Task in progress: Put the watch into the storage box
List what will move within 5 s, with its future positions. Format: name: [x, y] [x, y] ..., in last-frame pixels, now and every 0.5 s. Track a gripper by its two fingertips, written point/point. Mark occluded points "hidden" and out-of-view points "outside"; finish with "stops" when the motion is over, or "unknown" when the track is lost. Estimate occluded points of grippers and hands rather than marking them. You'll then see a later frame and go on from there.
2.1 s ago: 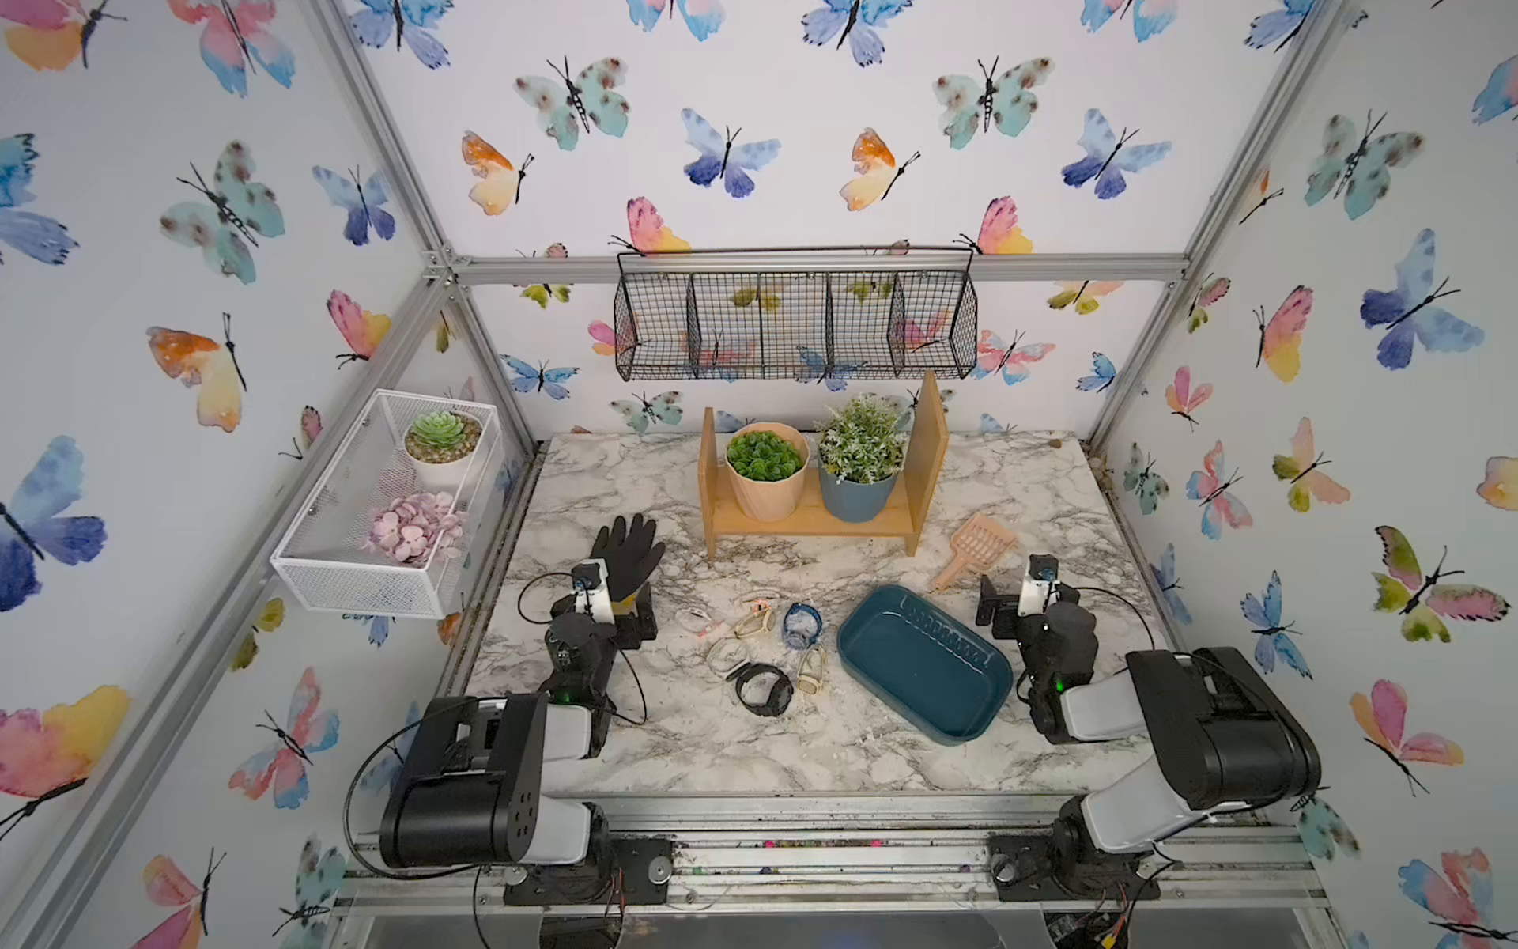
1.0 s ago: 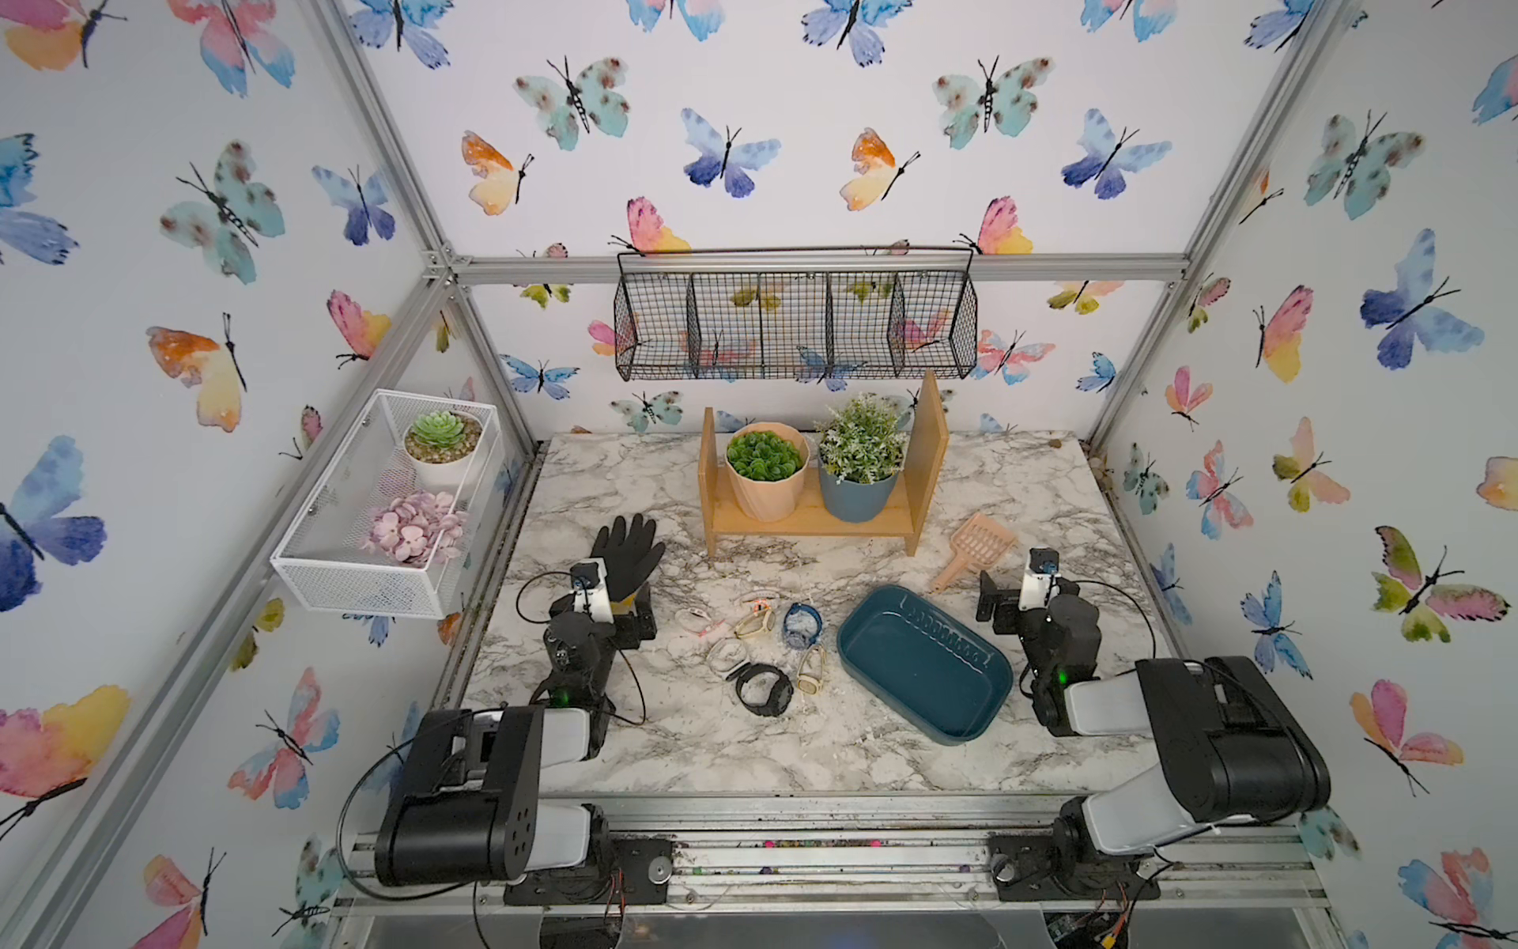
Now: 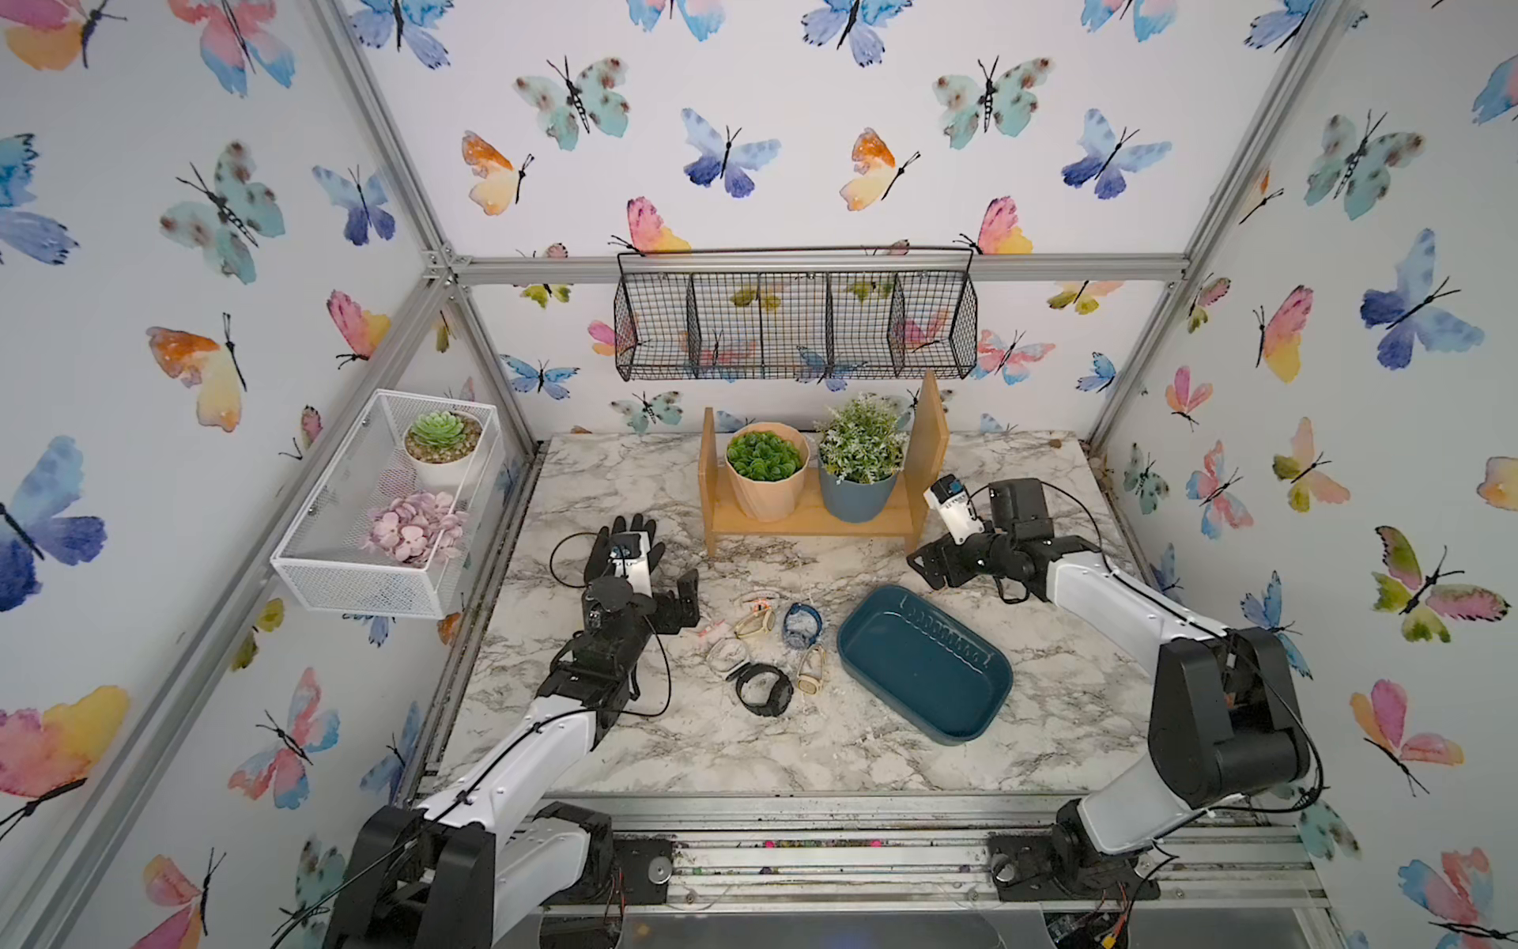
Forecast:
left gripper: [648, 577]/[693, 569] [649, 578]/[694, 573] [650, 579]/[695, 574] [652, 580]/[697, 575] [656, 583]/[701, 579] [663, 590]/[705, 592] [670, 599]/[705, 620] [656, 610]/[683, 625] [669, 616]/[688, 634] [679, 622]/[691, 634] [708, 617]/[715, 622]
right gripper: [908, 560]/[934, 586] [904, 593]/[923, 614] [916, 606]/[926, 619] [931, 607]/[937, 616] [940, 608]/[946, 615] [934, 599]/[945, 607] [922, 549]/[948, 563] [918, 560]/[944, 574] stops

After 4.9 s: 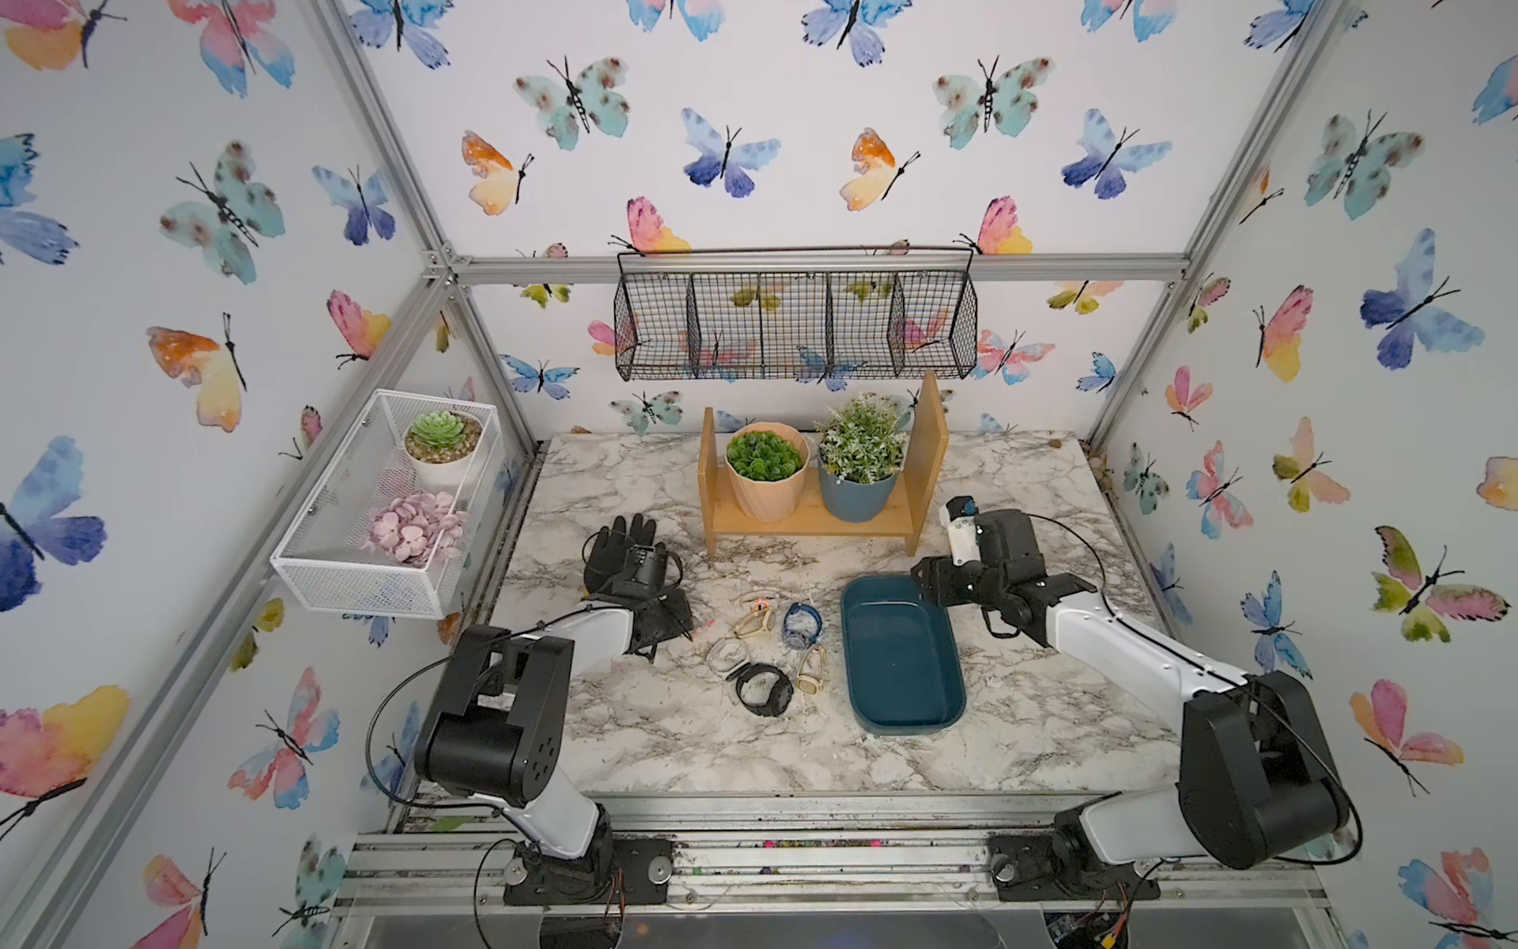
pale pink watch: [705, 626] [787, 600] [860, 608] [869, 611] [870, 613] [868, 619] [868, 619] [868, 619] hidden hidden hidden
left gripper: [686, 624]/[693, 629] [772, 598]/[779, 602] [851, 608]/[858, 613] [861, 611]/[868, 616] [862, 612]/[874, 617] [854, 610]/[880, 619] [816, 588]/[840, 601] [732, 586]/[758, 596] [726, 593]/[749, 603] [732, 602]/[752, 612] [737, 607]/[752, 617]
right gripper: [911, 567]/[939, 579] [913, 561]/[941, 575] [916, 558]/[942, 574] [916, 562]/[942, 576] [916, 563]/[942, 577] [916, 565]/[942, 579] [896, 578]/[922, 594] [843, 590]/[867, 613] stops

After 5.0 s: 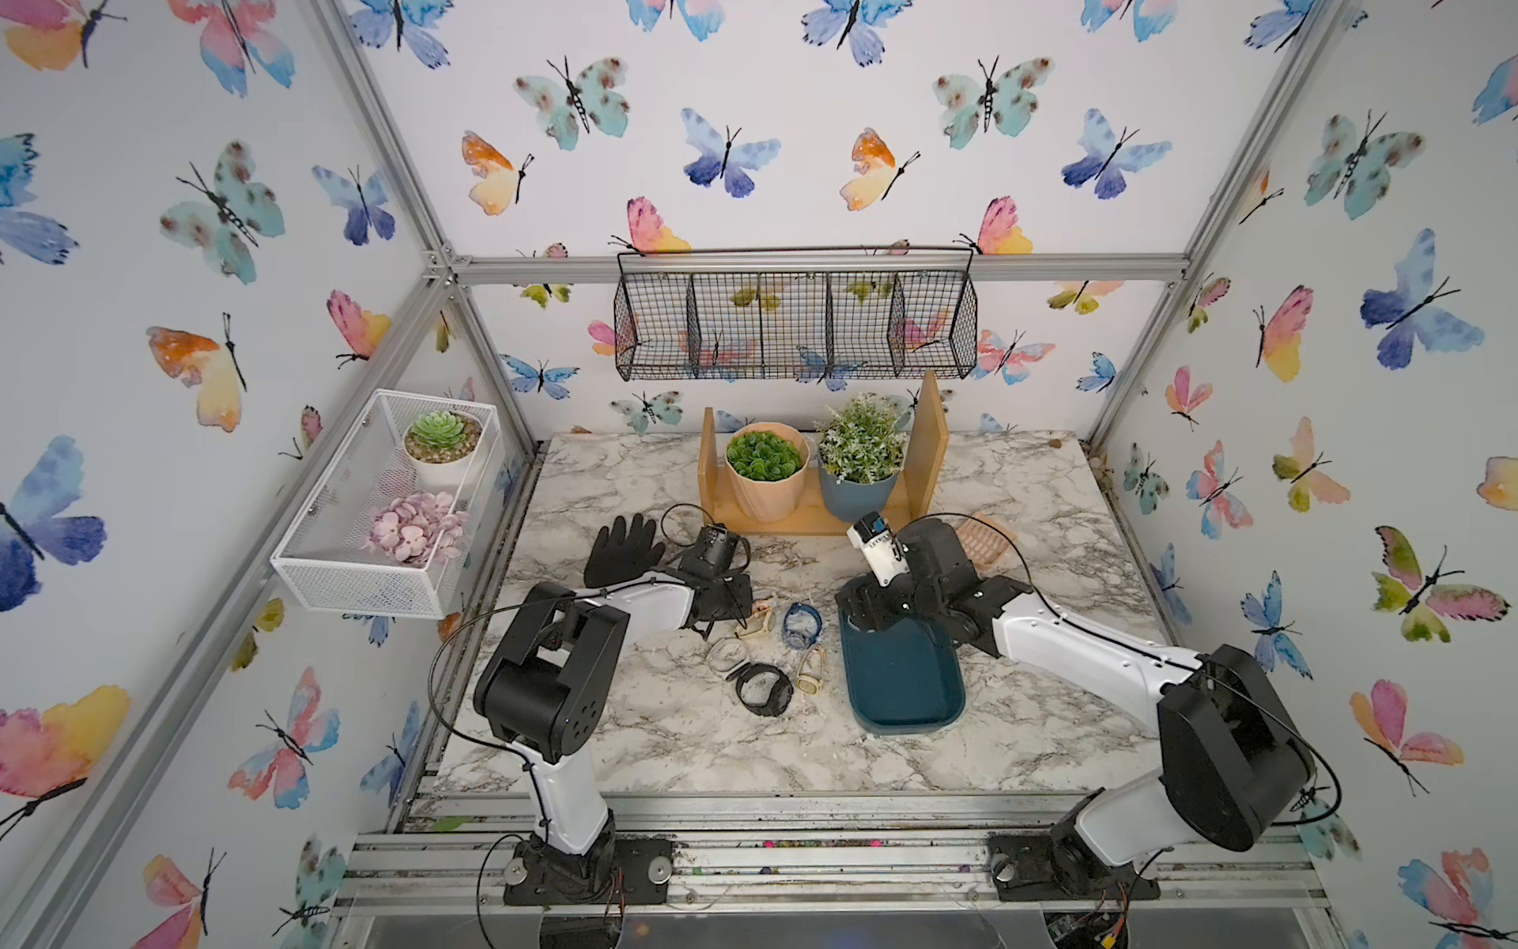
orange and white watch: [754, 617] [757, 617] [760, 616] [771, 603] [821, 580] [884, 601] [905, 608] [910, 615] stops
left gripper: [738, 607]/[752, 617] [745, 612]/[754, 617] [752, 611]/[759, 616] [760, 600]/[767, 605] [805, 583]/[812, 588] [867, 604]/[874, 608] [892, 611]/[899, 615] [896, 613]/[906, 622] [887, 606]/[904, 622] [860, 592]/[880, 606] [804, 604]/[825, 615]
right gripper: [835, 595]/[859, 619] [832, 595]/[856, 619] [832, 595]/[856, 619] [836, 590]/[859, 614] [861, 572]/[885, 595] [905, 564]/[931, 584] [917, 574]/[943, 590] [916, 581]/[942, 598] [914, 581]/[940, 598] [908, 581]/[934, 600] [881, 595]/[906, 615]

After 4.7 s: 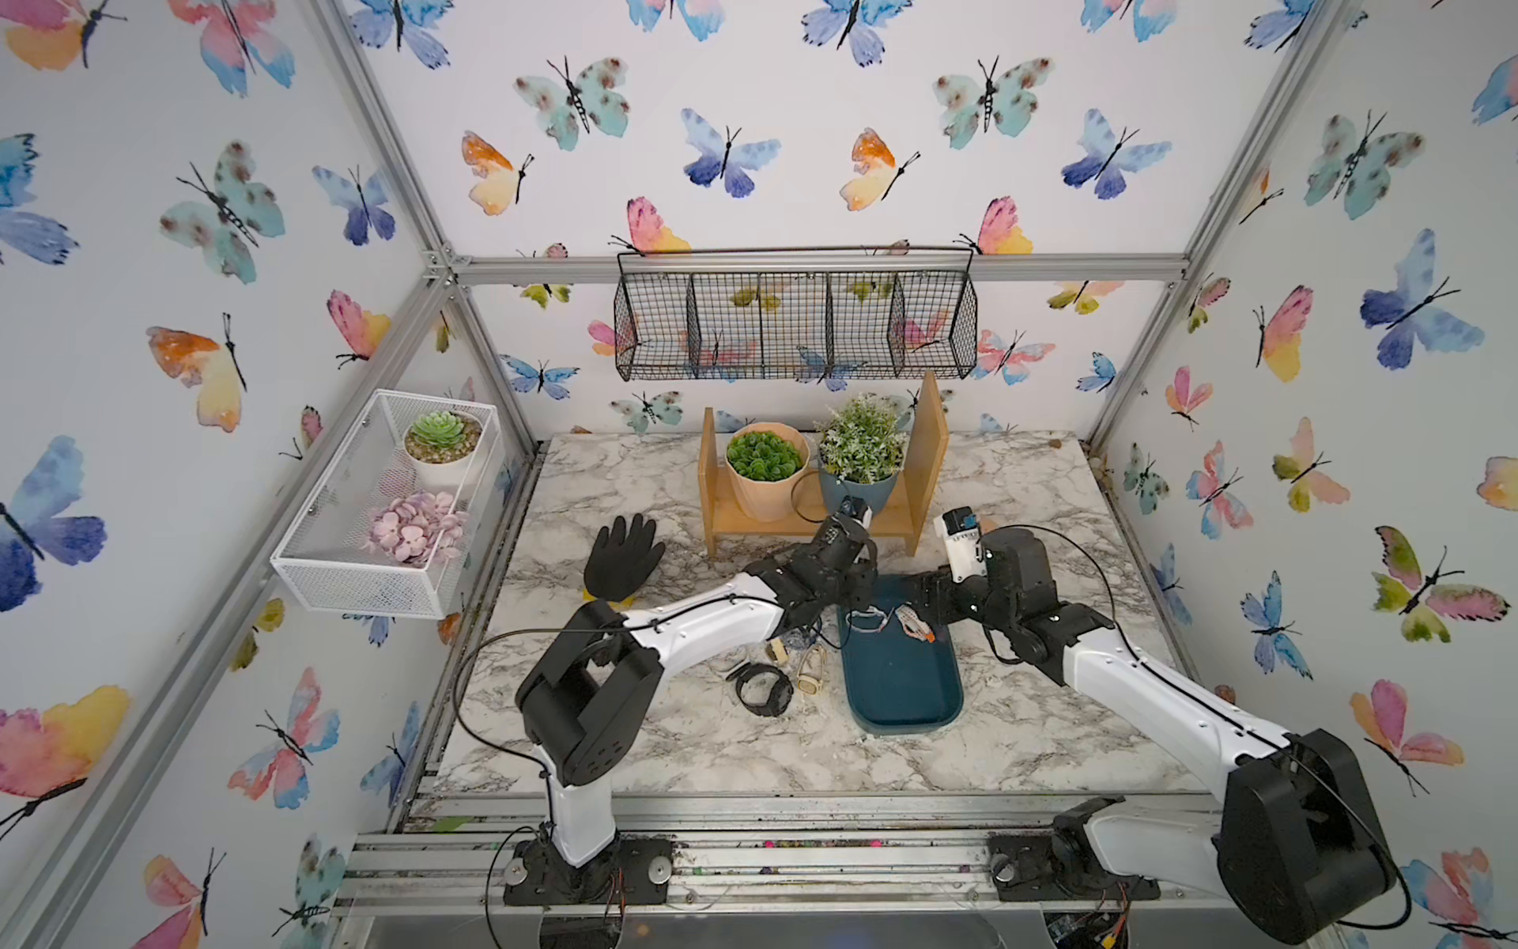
beige watch: [773, 645] [773, 645] [773, 645] [773, 645] [773, 645] hidden [795, 619] [802, 616] [810, 614] [815, 595] [837, 599]
left gripper: [849, 586]/[870, 600] [774, 615]/[795, 625] [762, 630]/[784, 638] [763, 639]/[782, 646] [768, 643]/[780, 648] [771, 633]/[780, 637] [782, 615]/[790, 620] [797, 606]/[804, 611] [804, 605]/[811, 610] [793, 597]/[807, 607] [772, 591]/[793, 600]
right gripper: [906, 581]/[932, 600] [864, 604]/[888, 625] [856, 607]/[880, 630] [854, 607]/[878, 631] [854, 607]/[878, 631] [849, 607]/[875, 631] [841, 603]/[864, 628] [829, 603]/[847, 626] [815, 611]/[824, 621] [819, 591]/[826, 598] [840, 595]/[847, 602]

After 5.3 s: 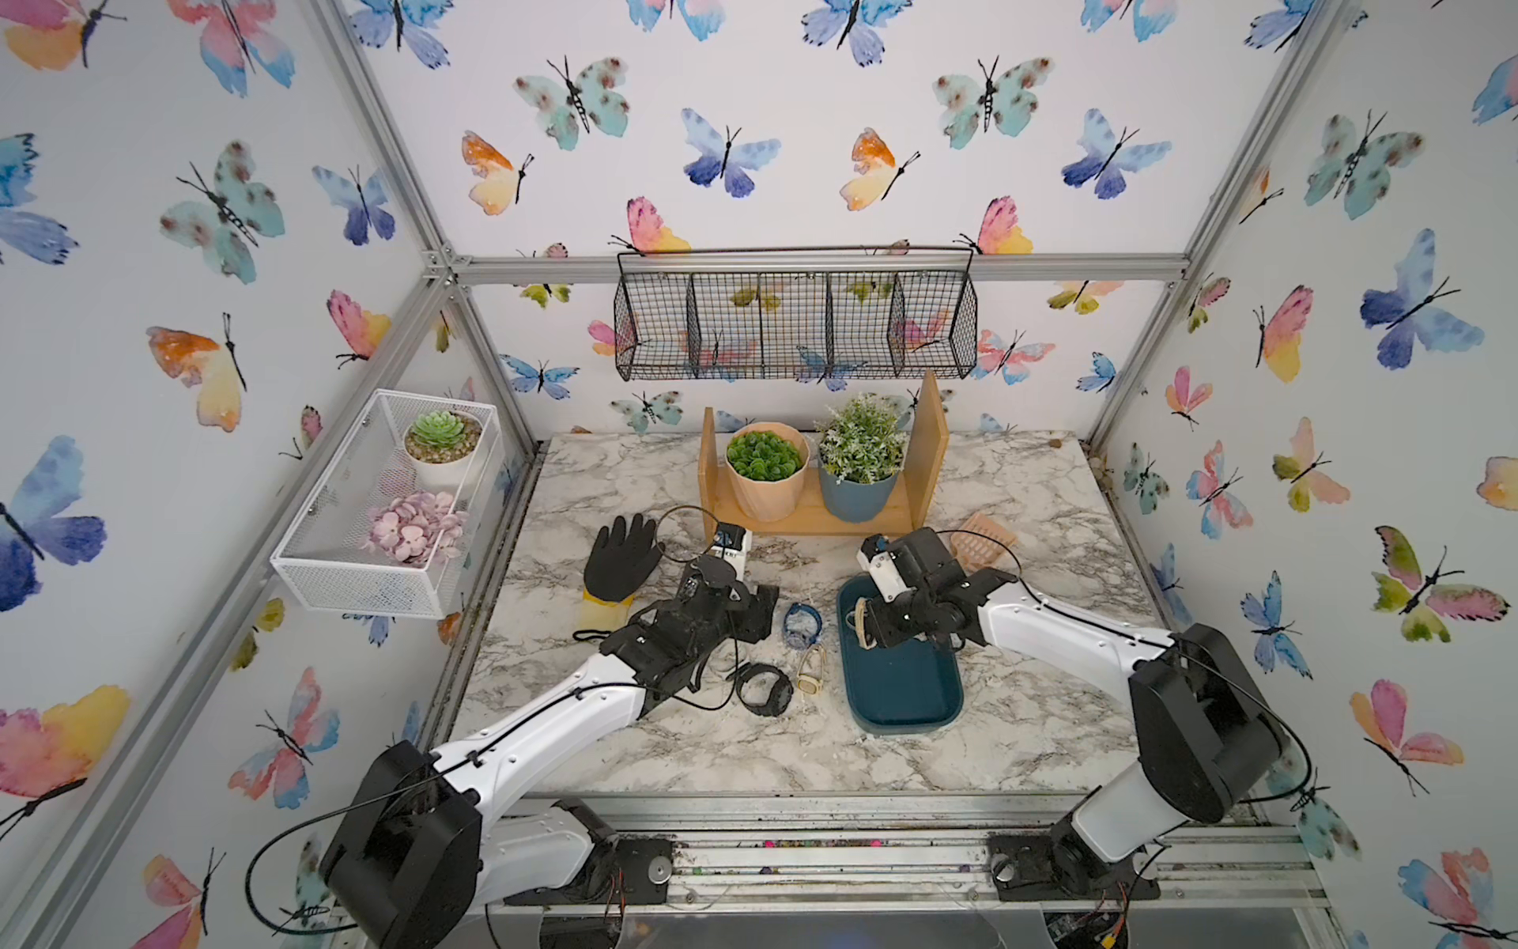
white and grey watch: [726, 657] [726, 657] [726, 657] [726, 657] hidden [726, 657] [728, 653] [751, 642] [777, 632] stops
left gripper: [754, 591]/[778, 593] [743, 600]/[767, 602] [738, 605]/[762, 610] [729, 612]/[752, 619] [720, 633]/[739, 651] [710, 648]/[725, 665] [717, 652]/[725, 661] [740, 641]/[747, 647] [763, 630]/[770, 635] stops
right gripper: [863, 619]/[870, 626] [863, 635]/[870, 642] [857, 631]/[872, 651] [850, 619]/[868, 644] [851, 605]/[870, 628] [851, 603]/[870, 626] [851, 603]/[870, 626] [829, 605]/[848, 630] [802, 609]/[820, 634] [790, 612]/[803, 630] [790, 612]/[797, 619]

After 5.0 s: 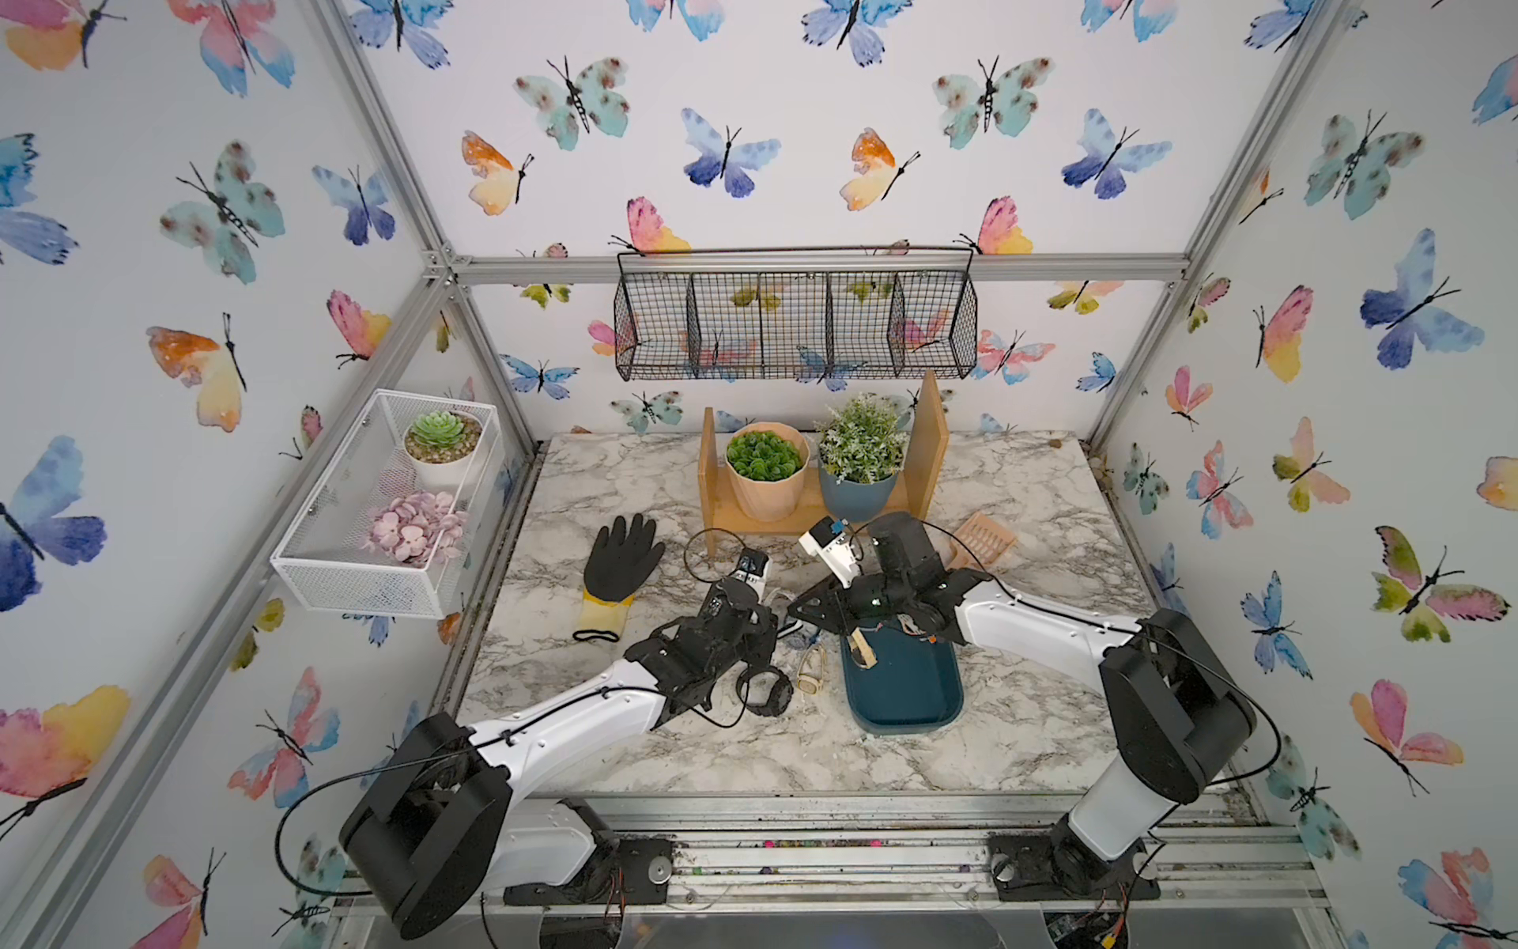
white and grey watch: [788, 629] [795, 622] [856, 619] [885, 619] [891, 631] stops
right gripper: [790, 612]/[797, 619] [799, 605]/[806, 612] [861, 617]/[868, 624] [897, 619]/[904, 626] [897, 627]/[906, 638] [899, 606]/[916, 630] [903, 591]/[922, 613] [902, 590]/[921, 612] [901, 591]/[920, 612] [865, 604]/[886, 627] [811, 609]/[832, 635]

